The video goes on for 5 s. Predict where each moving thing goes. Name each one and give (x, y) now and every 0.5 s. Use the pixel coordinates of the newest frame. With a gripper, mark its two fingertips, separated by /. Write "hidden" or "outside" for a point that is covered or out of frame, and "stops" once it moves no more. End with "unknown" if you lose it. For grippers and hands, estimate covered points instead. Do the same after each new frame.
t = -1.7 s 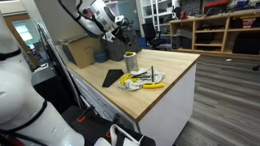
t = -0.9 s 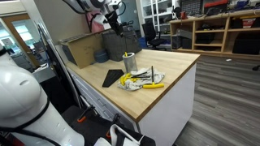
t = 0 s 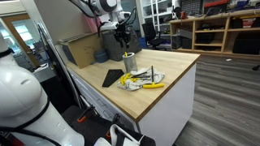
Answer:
small yellow T-handle hex key: (127, 57) (127, 57) (127, 57) (127, 57) (127, 57) (127, 57) (127, 57) (127, 57) (128, 57) (128, 55) (126, 51)
gripper: (128, 48)/(123, 47) (128, 45)/(122, 47) (128, 49)/(122, 51) (128, 51)/(122, 53) (128, 51)/(122, 53) (128, 52)/(122, 54) (131, 52)/(125, 54) (130, 54)/(124, 55) (128, 55)/(126, 55) (128, 54)/(127, 54) (128, 46)/(127, 47)

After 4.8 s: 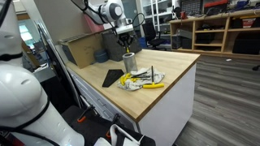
small yellow T-handle hex key: (128, 53) (122, 48) (116, 45) (109, 53) (106, 60) (105, 65) (103, 68) (102, 69) (102, 71) stops
gripper: (129, 50)/(127, 50) (125, 41)/(123, 41) (115, 41)/(114, 41) (109, 50)/(107, 50) (105, 58)/(103, 59) (104, 62)/(102, 63) (102, 66)/(101, 67) (102, 67)/(100, 68) (101, 69)/(100, 70) (102, 70)/(101, 71) (101, 71)/(99, 72)

